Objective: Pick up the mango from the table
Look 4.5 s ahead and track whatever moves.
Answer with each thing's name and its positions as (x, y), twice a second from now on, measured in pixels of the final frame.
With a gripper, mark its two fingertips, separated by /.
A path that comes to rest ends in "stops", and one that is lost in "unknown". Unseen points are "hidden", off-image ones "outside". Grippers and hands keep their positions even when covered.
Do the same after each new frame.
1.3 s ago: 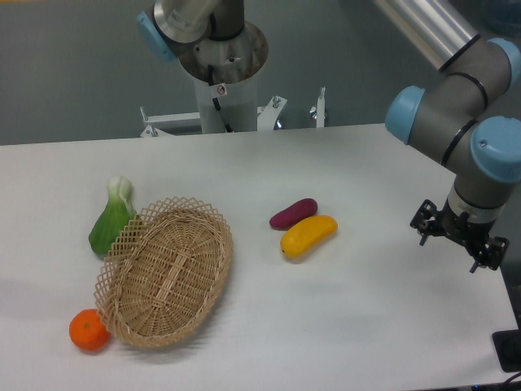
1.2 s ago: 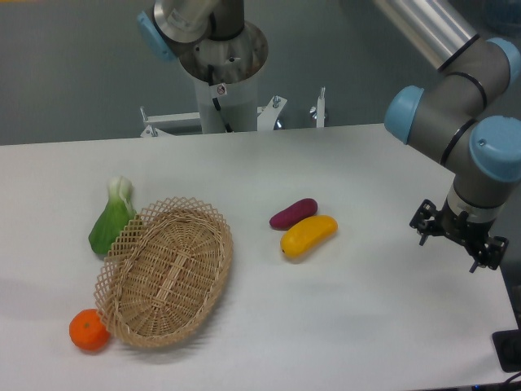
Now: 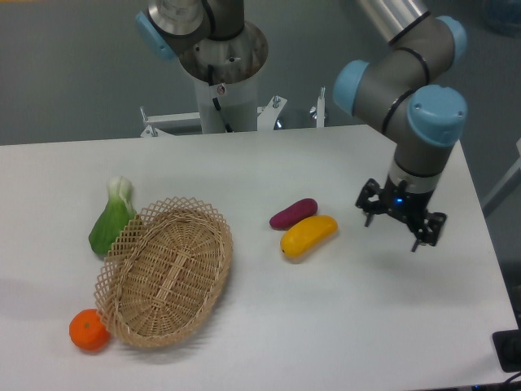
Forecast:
yellow mango: (309, 236) (309, 236) (309, 236) (309, 236) (309, 236) (328, 243) (364, 254) (403, 260) (442, 256) (452, 254)
gripper: (416, 245)/(373, 223) (374, 243)/(336, 219) (347, 246)/(312, 220) (322, 246)/(290, 219) (309, 247)/(283, 224) (308, 249)/(294, 239) (348, 258)/(332, 249) (406, 275)/(387, 266) (441, 268)/(421, 259) (449, 267)/(429, 257)

